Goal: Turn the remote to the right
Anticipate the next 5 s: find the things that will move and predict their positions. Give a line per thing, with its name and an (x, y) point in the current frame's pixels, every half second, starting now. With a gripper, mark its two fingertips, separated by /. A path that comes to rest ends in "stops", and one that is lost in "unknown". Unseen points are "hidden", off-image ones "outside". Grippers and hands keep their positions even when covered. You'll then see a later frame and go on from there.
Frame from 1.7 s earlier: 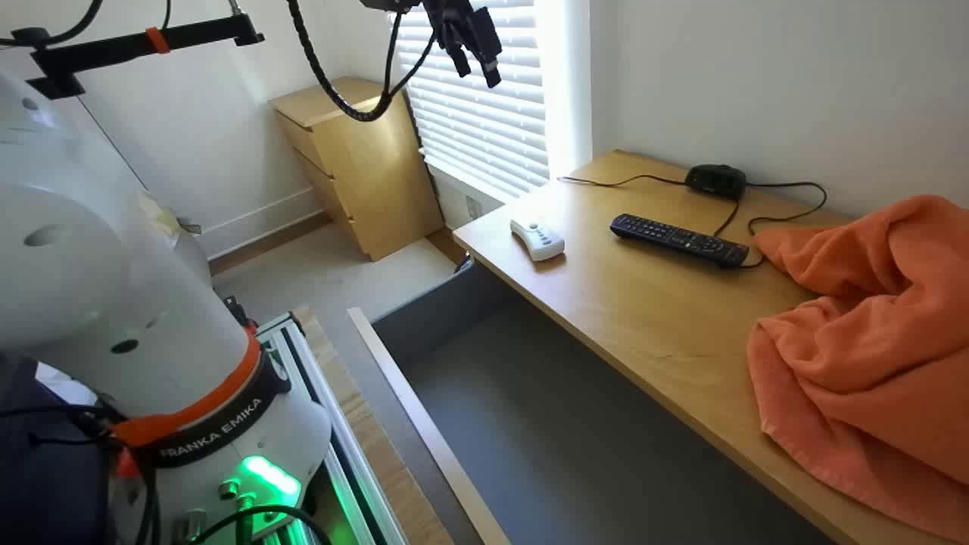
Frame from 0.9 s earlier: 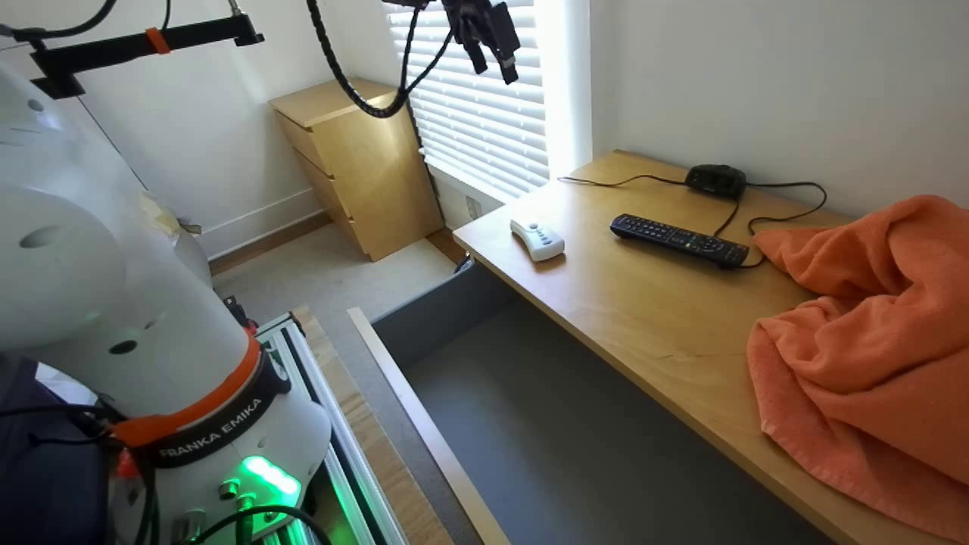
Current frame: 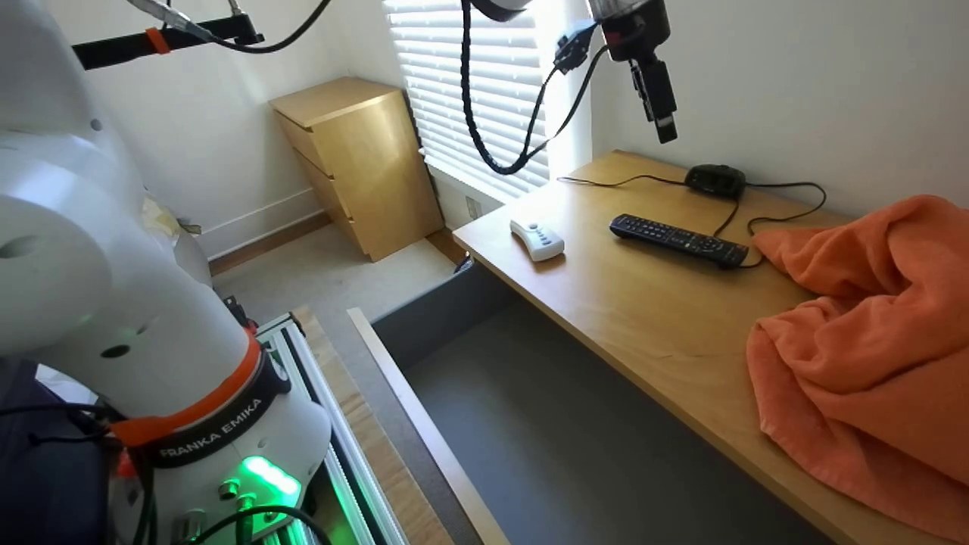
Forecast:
gripper: (669, 139)/(656, 119) (676, 155)/(667, 136) (676, 220)/(681, 199) (653, 237)/(668, 214) (663, 234)/(681, 210) (666, 244)/(684, 220) (666, 250)/(682, 230) (670, 246)/(685, 233) (667, 230)/(693, 222) (647, 227)/(676, 224) (654, 225)/(686, 224)

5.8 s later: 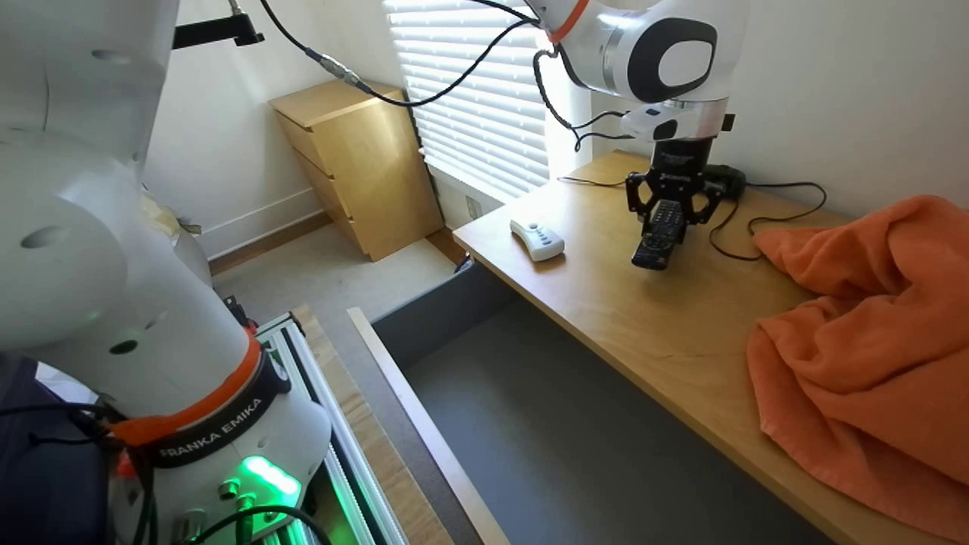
gripper: (647, 236)/(679, 242) (639, 236)/(669, 244) (639, 235)/(669, 245) (648, 237)/(675, 249) (652, 238)/(678, 252) (642, 229)/(688, 249) (664, 185)/(723, 192) (677, 150)/(745, 149) (679, 148)/(738, 139) (684, 151)/(722, 137) (686, 164)/(699, 147)

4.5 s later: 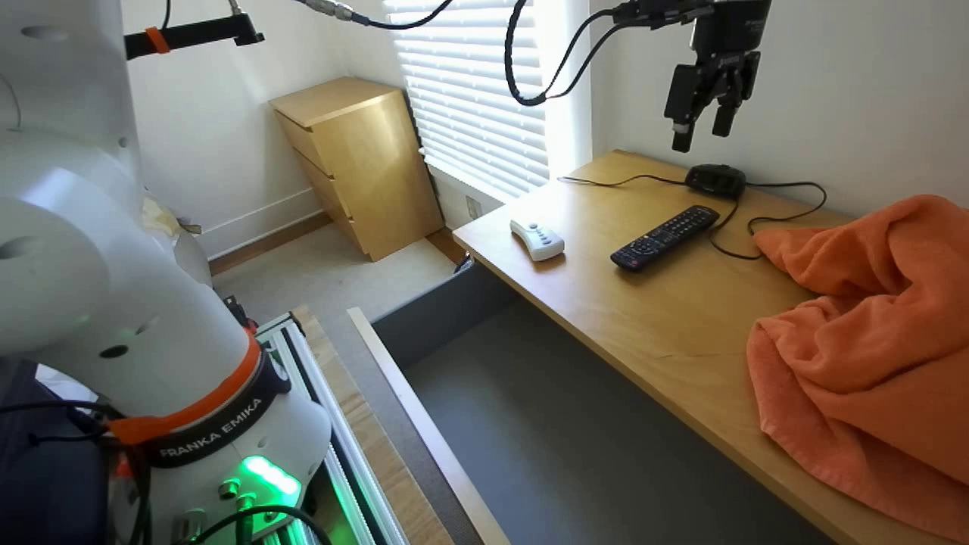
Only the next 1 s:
gripper: (684, 152)/(721, 137) (687, 165)/(698, 148) (699, 170)/(683, 156)

